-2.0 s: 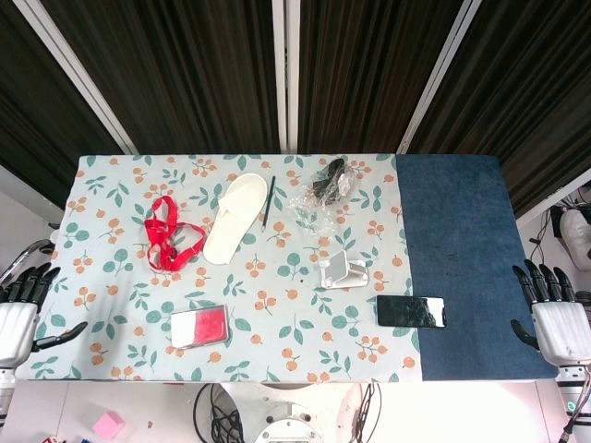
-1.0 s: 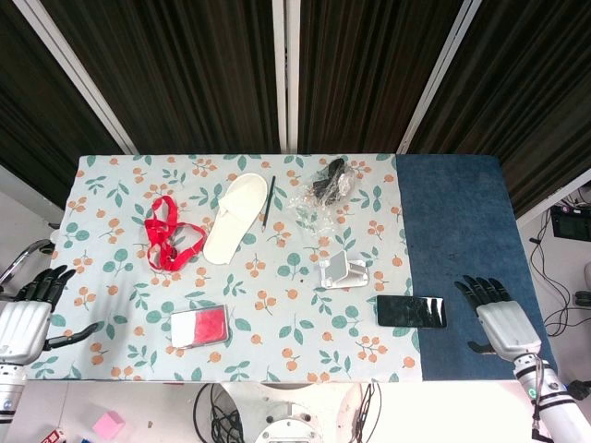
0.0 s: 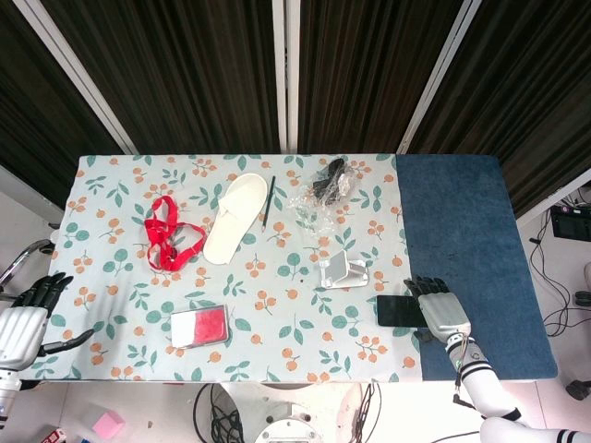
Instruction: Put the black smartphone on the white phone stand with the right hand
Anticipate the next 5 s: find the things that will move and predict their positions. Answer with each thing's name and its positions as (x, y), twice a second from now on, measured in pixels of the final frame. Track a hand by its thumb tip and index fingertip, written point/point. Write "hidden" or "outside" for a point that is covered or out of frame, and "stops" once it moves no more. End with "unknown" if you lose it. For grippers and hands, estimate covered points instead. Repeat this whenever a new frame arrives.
black smartphone: (411, 311) (411, 311) (410, 310) (409, 308) (415, 307) (416, 276) (393, 232) (352, 233) (339, 242) (342, 251) (340, 254)
left robot hand: (93, 330)/(73, 276) (94, 332)/(74, 280) (97, 332)/(76, 280) (98, 332)/(78, 281) (97, 333)/(78, 282) (96, 332)/(76, 281) (91, 331)/(70, 281) (89, 331)/(68, 282) (86, 333)/(65, 284) stops
right robot hand: (414, 333)/(404, 281) (414, 330)/(405, 291) (414, 328)/(406, 291) (415, 327)/(406, 290) (419, 325)/(410, 288) (424, 294)/(410, 256) (393, 254)/(374, 217) (349, 258)/(324, 222) (337, 269)/(314, 226) (343, 277)/(325, 229) (344, 279)/(327, 233)

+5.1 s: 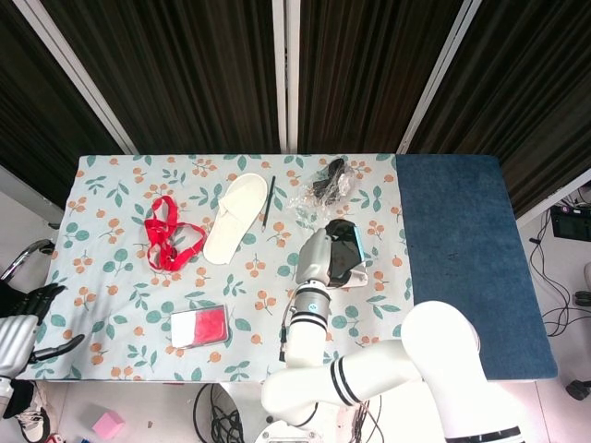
left robot hand: (84, 335)/(65, 286) (80, 336)/(62, 287) (79, 337)/(60, 289) (76, 339)/(57, 290) stops

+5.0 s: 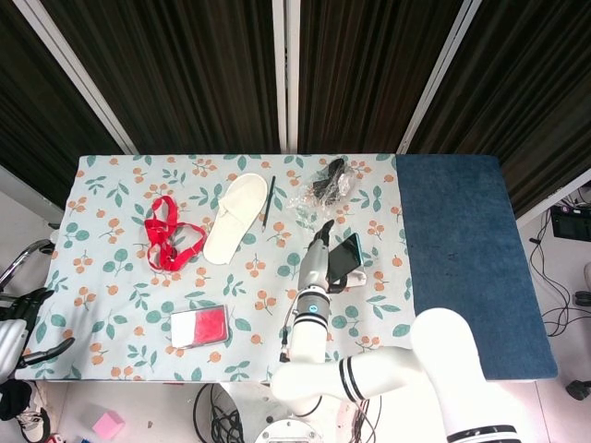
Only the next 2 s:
left robot hand: (74, 339)/(54, 291) (77, 339)/(57, 291) (78, 338)/(58, 291) (82, 338)/(63, 289) (89, 334)/(70, 284)
right robot hand: (345, 277)/(327, 232) (351, 277)/(332, 229) (339, 272)/(322, 221) (347, 251)/(329, 185) (414, 213)/(407, 149)

